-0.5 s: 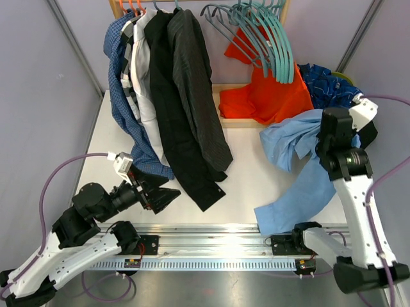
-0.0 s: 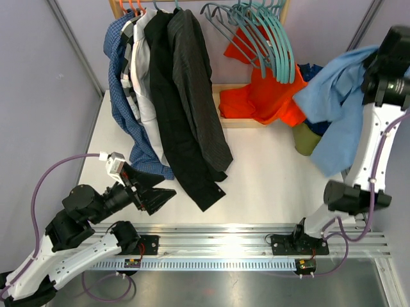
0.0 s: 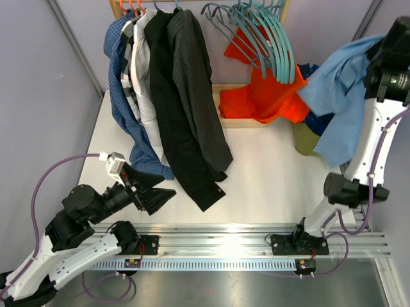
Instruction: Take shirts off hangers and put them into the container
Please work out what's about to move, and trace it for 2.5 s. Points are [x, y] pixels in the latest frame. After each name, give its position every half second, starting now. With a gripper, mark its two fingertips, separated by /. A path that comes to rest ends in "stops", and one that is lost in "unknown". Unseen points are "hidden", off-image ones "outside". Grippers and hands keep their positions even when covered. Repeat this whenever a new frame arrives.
light blue shirt: [341, 96] [335, 91] [330, 85] [326, 81] stops
robot's left gripper: [164, 177]/[175, 190] [158, 179]/[168, 191] [160, 182]/[171, 192] [160, 186]/[170, 196] [150, 185]/[161, 196] [147, 184]/[158, 196]
robot's right gripper: [383, 49]/[383, 49] outside [340, 68]/[340, 68] [326, 100]/[326, 100] [353, 52]/[370, 72] [290, 98]/[309, 98]

